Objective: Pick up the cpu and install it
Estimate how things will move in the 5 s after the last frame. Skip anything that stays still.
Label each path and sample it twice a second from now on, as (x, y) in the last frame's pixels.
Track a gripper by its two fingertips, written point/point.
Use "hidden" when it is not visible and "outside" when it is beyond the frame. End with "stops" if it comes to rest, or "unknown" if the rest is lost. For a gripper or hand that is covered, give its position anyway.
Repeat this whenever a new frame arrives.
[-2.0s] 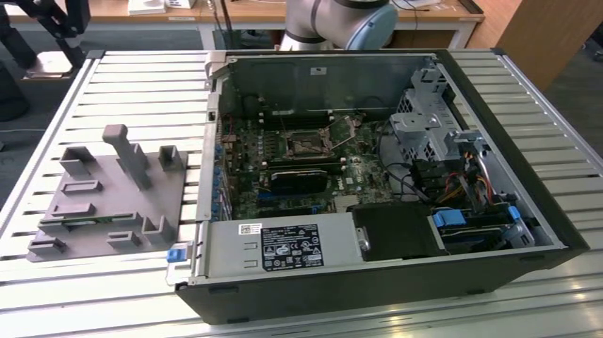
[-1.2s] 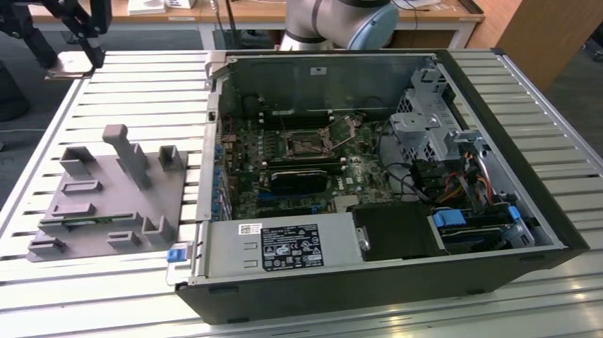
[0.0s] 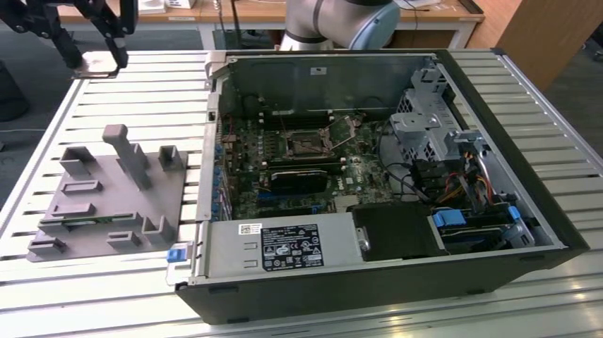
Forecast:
silver square CPU chip: (96, 65) (104, 65) (111, 65) (116, 65) (122, 65) (128, 65) (134, 65) (138, 65) (143, 65) (147, 65) (154, 65)
gripper: (126, 78)/(86, 79) (135, 78)/(95, 79) (141, 78)/(101, 79) (147, 78)/(107, 79) (153, 78)/(114, 79) (158, 78)/(119, 79) (161, 78)/(122, 79) (165, 78)/(126, 78) (169, 78)/(130, 78) (174, 78)/(135, 78) (179, 78)/(140, 78)

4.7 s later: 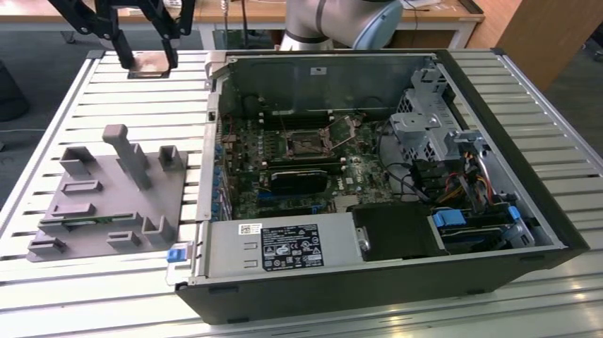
silver square CPU chip: (149, 65) (157, 65) (165, 65) (174, 65) (183, 65) (191, 65) (199, 65) (207, 65) (215, 65) (222, 65) (230, 65)
gripper: (175, 78)/(137, 78) (181, 78)/(143, 78) (191, 78)/(153, 78) (200, 78)/(162, 78) (208, 77)/(170, 78) (216, 77)/(179, 78) (223, 77)/(186, 78) (230, 77)/(194, 78) (238, 77)/(201, 77) (244, 77)/(208, 77) (251, 77)/(215, 77)

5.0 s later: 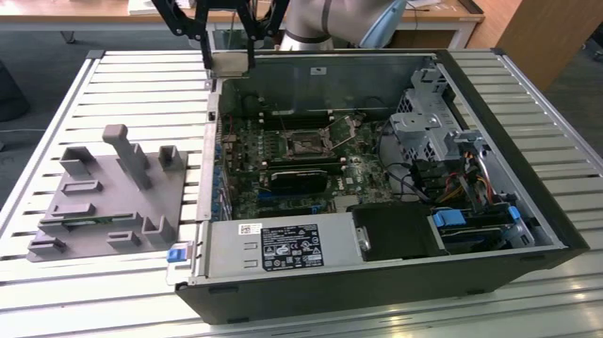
silver square CPU chip: (230, 65) (236, 65) (244, 65) (254, 66) (264, 67) (270, 66) (274, 65) (278, 63) (282, 61) (286, 59) (290, 57)
gripper: (251, 77)/(215, 77) (257, 77)/(221, 77) (265, 77)/(229, 77) (274, 78)/(239, 78) (283, 79)/(248, 80) (288, 78)/(254, 79) (292, 76)/(259, 76) (294, 74)/(262, 74) (296, 71)/(264, 72) (299, 69)/(268, 69) (304, 67)/(273, 67)

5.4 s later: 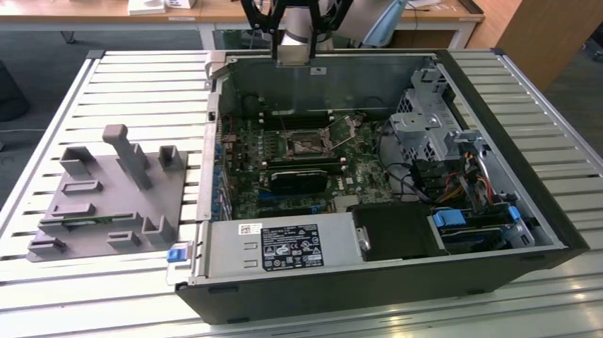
silver square CPU chip: (293, 55) (307, 55) (315, 55) stops
gripper: (308, 65)/(277, 66) (320, 64)/(290, 65) (328, 65)/(298, 65) (331, 65)/(301, 65) stops

